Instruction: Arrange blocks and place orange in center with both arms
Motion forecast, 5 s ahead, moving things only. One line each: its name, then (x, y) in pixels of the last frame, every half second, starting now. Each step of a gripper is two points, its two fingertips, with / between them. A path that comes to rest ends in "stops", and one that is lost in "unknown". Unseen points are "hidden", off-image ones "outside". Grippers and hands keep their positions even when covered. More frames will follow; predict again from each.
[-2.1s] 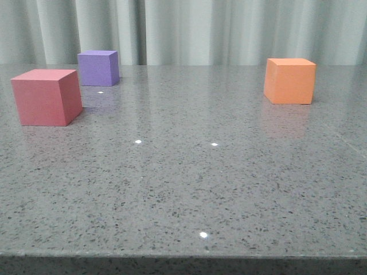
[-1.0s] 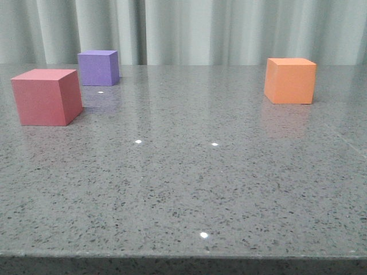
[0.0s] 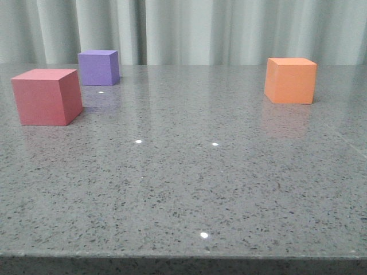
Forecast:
orange block: (291, 81) (291, 81) (291, 81) (284, 72) (239, 57) (184, 59) (177, 76) (175, 79) stops
right gripper: outside outside (278, 41)/(330, 46) (263, 64)/(308, 64) (220, 49)/(262, 47) (163, 51)/(206, 53) (152, 64)/(203, 68) (161, 44)/(215, 47) outside outside outside

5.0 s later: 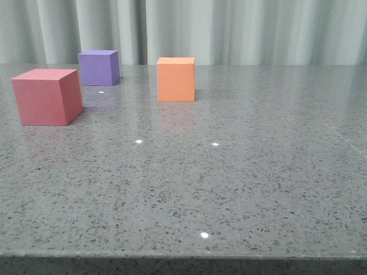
orange block: (175, 79) (175, 79) (175, 79) (175, 79) (175, 79) (175, 79) (175, 79) (175, 79) (175, 79) (175, 79) (147, 56)
left gripper: outside outside outside outside outside outside outside outside (133, 29)/(187, 23) (148, 65)/(202, 62) (122, 48)/(174, 49)

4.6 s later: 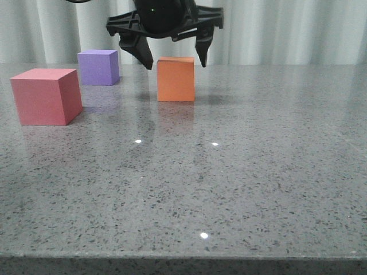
orange block: (175, 79) (144, 52) (112, 26) (93, 37) (80, 62) (79, 68) (79, 73) (79, 78) stops
left gripper: (150, 69)/(204, 67) (118, 45)/(169, 47) (87, 21)/(135, 26) (70, 35)/(114, 40) (58, 64)/(99, 67) (48, 49)/(95, 49) (38, 30)/(91, 27) (28, 11)/(87, 6) outside outside outside

